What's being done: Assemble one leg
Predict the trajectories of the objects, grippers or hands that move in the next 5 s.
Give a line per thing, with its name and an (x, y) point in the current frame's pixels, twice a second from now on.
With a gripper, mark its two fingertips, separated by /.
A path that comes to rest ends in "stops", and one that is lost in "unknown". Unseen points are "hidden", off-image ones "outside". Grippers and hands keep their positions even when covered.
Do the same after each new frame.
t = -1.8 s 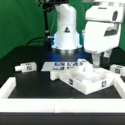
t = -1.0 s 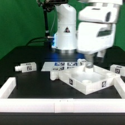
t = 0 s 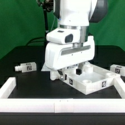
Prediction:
white square tabletop: (89, 78) (88, 78) (88, 78) (87, 79) (86, 80) (87, 83) (93, 88) (96, 90) stops
white threaded table leg: (55, 73) (55, 73) (54, 73) (53, 73) (52, 73) (51, 72) hidden hidden hidden hidden (51, 72)
gripper: (64, 79)/(77, 75) (63, 85)/(76, 80) (67, 84)/(73, 82) (65, 82)/(67, 82) (61, 83)/(63, 82) (62, 84)/(63, 83) (66, 90)/(68, 90) (68, 90)/(70, 90) (68, 91)/(70, 91) (62, 77)/(78, 77) (65, 74)/(85, 74)

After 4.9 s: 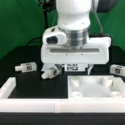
gripper: (65, 74)/(85, 74) (67, 63)/(86, 63) (67, 61)/(86, 62) (54, 60)/(73, 62) (48, 62)/(66, 63) (46, 65)/(64, 64) (47, 66)/(65, 64) (46, 67)/(61, 62) (49, 69)/(60, 62) (48, 69)/(58, 62) (47, 69)/(52, 62)

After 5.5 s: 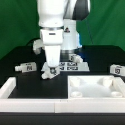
white threaded table leg: (51, 72) (51, 72) (51, 72) (52, 73) (53, 72) (52, 71) (53, 68) (53, 68) (56, 69) (58, 70) (59, 70)
gripper: (52, 71)/(51, 64) (54, 72)/(51, 65) (55, 74)/(48, 68) (54, 75)/(50, 71) (53, 74)/(52, 71) (51, 73)/(52, 70) (49, 69)/(53, 67) (48, 69)/(53, 67) (50, 69)/(56, 68) (55, 70)/(62, 69) (55, 70)/(69, 67)

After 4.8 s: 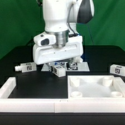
white threaded table leg: (59, 70) (59, 71) (61, 71) (61, 71) (61, 71) (61, 71) (61, 71) (54, 70) (49, 70) stops
gripper: (53, 71)/(64, 68) (59, 71)/(74, 67) (60, 71)/(75, 67) (54, 68)/(69, 63) (60, 73)/(74, 67) (57, 74)/(71, 68) (58, 74)/(71, 68) (63, 72)/(66, 70) (65, 71)/(65, 71) (58, 67)/(62, 64) (49, 63)/(61, 54)

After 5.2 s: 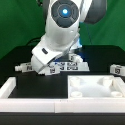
white threaded table leg: (49, 70) (49, 70) (49, 70) (49, 70) (49, 70) (50, 70) (51, 71) (52, 71) (53, 72) stops
gripper: (48, 64)/(60, 54) (47, 64)/(60, 54) (44, 63)/(57, 53) (44, 65)/(53, 57) (43, 66)/(50, 59) (46, 72)/(51, 65) (46, 73)/(50, 68) (46, 72)/(50, 69) (48, 71)/(55, 70) (45, 72)/(58, 69) (52, 68)/(68, 65)

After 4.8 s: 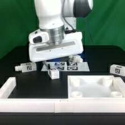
gripper: (49, 69)/(65, 66) (51, 69)/(67, 65) (49, 70)/(65, 66) (50, 71)/(66, 66) (45, 74)/(62, 68) (47, 75)/(63, 70) (53, 76)/(56, 75) (57, 71)/(57, 71) (54, 71)/(61, 70) (44, 71)/(60, 69) (44, 72)/(60, 71)

